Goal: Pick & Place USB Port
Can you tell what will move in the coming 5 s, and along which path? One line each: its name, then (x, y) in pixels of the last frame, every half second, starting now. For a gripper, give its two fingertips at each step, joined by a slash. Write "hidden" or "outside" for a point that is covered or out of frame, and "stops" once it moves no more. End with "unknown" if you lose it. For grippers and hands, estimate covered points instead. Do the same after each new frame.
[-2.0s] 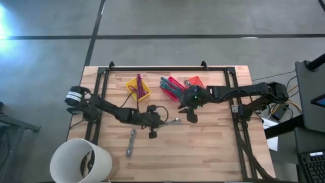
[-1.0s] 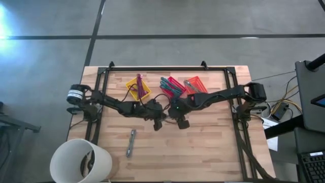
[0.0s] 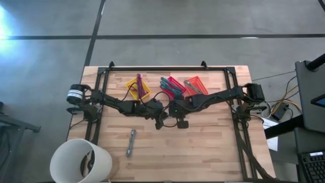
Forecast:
grey utility knife: (168, 111) (183, 98) (190, 88) (192, 85) (194, 87) (196, 87) stops
robot's left gripper: (167, 115)/(168, 116) (167, 112)/(168, 115) (166, 112)/(168, 115) (166, 112)/(168, 115) (166, 112)/(168, 115) (166, 112)/(168, 115) (169, 119)/(170, 122) (168, 119)/(169, 122) (168, 119)/(168, 122) (165, 118)/(166, 121) (140, 125)/(142, 127)
robot's right gripper: (174, 114)/(174, 114) (184, 113)/(184, 113) (194, 87)/(194, 87) (195, 87)/(196, 87) (197, 89)/(197, 88) (196, 89)/(197, 87) (195, 85)/(196, 84) (195, 83)/(195, 83) (196, 85)/(196, 85) (193, 82)/(194, 81) (186, 95)/(187, 92)

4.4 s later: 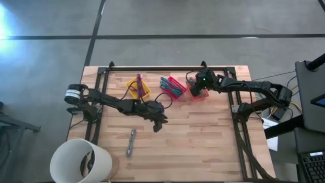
grey utility knife: (131, 143) (131, 143) (131, 142) (131, 142) (137, 131) (158, 118) (164, 112) (164, 111) (164, 111) (163, 111) (167, 110)
robot's left gripper: (167, 119)/(168, 122) (145, 121)/(147, 124) (131, 135)/(133, 137) (131, 134)/(134, 136) (140, 128)/(140, 128) (164, 115)/(164, 115) (167, 109)/(167, 109) stops
robot's right gripper: (194, 83)/(195, 81) (187, 93)/(188, 90) (184, 94)/(185, 92) (184, 94)/(185, 92) (184, 94)/(185, 92) (178, 109)/(178, 107) (168, 112)/(167, 109) (163, 114)/(162, 111) (163, 114)/(162, 111) (162, 112)/(162, 111) (166, 111)/(166, 110)

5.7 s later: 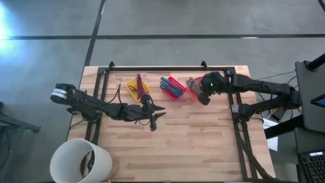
robot's left gripper: (165, 108)/(166, 112) (164, 108)/(166, 112) (164, 108)/(166, 112) (163, 108)/(165, 112) (163, 108)/(165, 112) (153, 101)/(154, 103) (141, 99)/(141, 101) (134, 98)/(134, 100) (131, 96)/(132, 98) stops
robot's right gripper: (201, 89)/(201, 89) (199, 90)/(199, 90) (193, 91)/(193, 91) (195, 89)/(195, 87) (195, 89)/(196, 87) (194, 95)/(194, 93) (200, 99)/(200, 96) (204, 101)/(204, 99) (210, 97)/(210, 94) (211, 91)/(211, 89) (207, 93)/(208, 91)

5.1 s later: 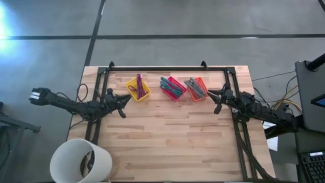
robot's left gripper: (130, 95)/(131, 97) (131, 97)/(132, 99) (131, 97)/(132, 99) (131, 97)/(132, 99) (131, 97)/(132, 99) (127, 94)/(128, 95) (128, 112)/(128, 114) stops

